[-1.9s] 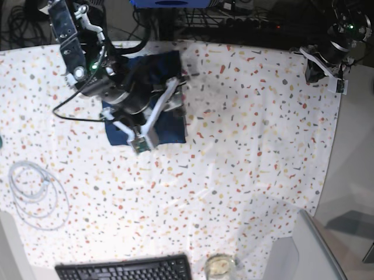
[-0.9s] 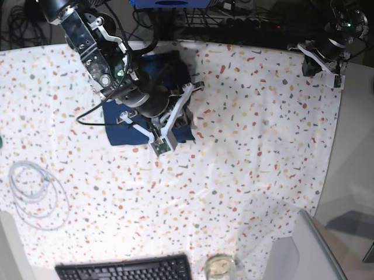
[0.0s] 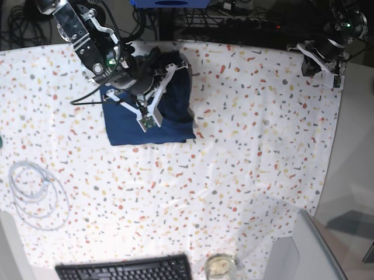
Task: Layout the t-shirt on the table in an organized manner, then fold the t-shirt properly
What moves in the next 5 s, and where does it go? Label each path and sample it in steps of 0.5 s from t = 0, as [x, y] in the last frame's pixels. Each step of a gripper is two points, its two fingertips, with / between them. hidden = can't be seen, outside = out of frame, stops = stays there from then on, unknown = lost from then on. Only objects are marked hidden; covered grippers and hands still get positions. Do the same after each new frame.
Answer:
navy blue t-shirt: [148, 99] [147, 99] [145, 99] [144, 98] [142, 98] [141, 98] [141, 99] [141, 99] [141, 99] [142, 101] [175, 116]
robot's left gripper: [308, 75]/[308, 75] [308, 80]/[308, 80] [308, 84]/[308, 84] [290, 87]/[290, 87] [292, 84]/[292, 84] [292, 85]/[292, 85] [260, 90]/[260, 90] [214, 105]/[184, 95] [185, 107]/[158, 101] [175, 109]/[172, 109] [196, 135]/[195, 133]
robot's right gripper: [164, 98]/[163, 98] [112, 113]/[111, 113] [112, 97]/[110, 97] [154, 126]/[153, 126] [133, 143]/[132, 143] [107, 145]/[106, 145] [79, 154]/[78, 154] [68, 132]/[67, 132] [36, 130]/[35, 130] [0, 112]/outside [14, 88]/[14, 87]

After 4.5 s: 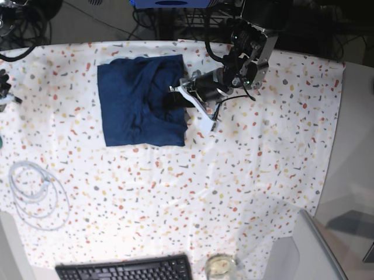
navy blue t-shirt: [142, 101] [175, 116] [152, 120] [136, 108] [131, 105] [131, 105] [135, 101] [137, 99] stops
robot's left gripper: [175, 109]/[172, 109] [196, 135]/[195, 133] [154, 141]/[154, 137] [130, 128]/[131, 125] [127, 125]/[128, 121] [126, 129]/[129, 121] [123, 149]/[135, 120] [120, 166]/[132, 135] [116, 166]/[127, 139] [128, 181]/[132, 149] [153, 127]/[153, 127]
robot's right gripper: [0, 112]/outside [14, 88]/[14, 87] [23, 87]/[22, 87] [40, 93]/[39, 92] [72, 89]/[71, 89] [77, 91]/[77, 91] [77, 91]/[77, 91] [78, 91]/[77, 91] [78, 91]/[77, 91] [77, 92]/[76, 92] [78, 98]/[78, 98]

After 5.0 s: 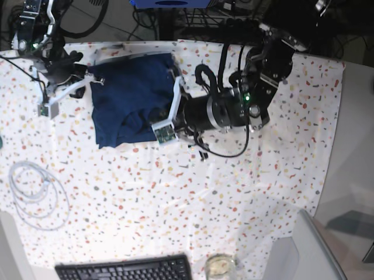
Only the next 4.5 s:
robot's left gripper: [153, 127]/[153, 127] [166, 75]/[166, 75] [170, 73]/[170, 73] [161, 53]/[161, 53] [199, 68]/[199, 68] [169, 90]/[169, 90] [181, 94]/[181, 94] [244, 36]/[244, 36] outside outside
robot's right gripper: [78, 98]/[78, 98] [101, 92]/[100, 91] [97, 98]/[96, 98] [100, 85]/[99, 84] [92, 91]/[91, 91] [101, 78]/[100, 78] [77, 76]/[76, 76] [60, 7]/[59, 7] outside outside

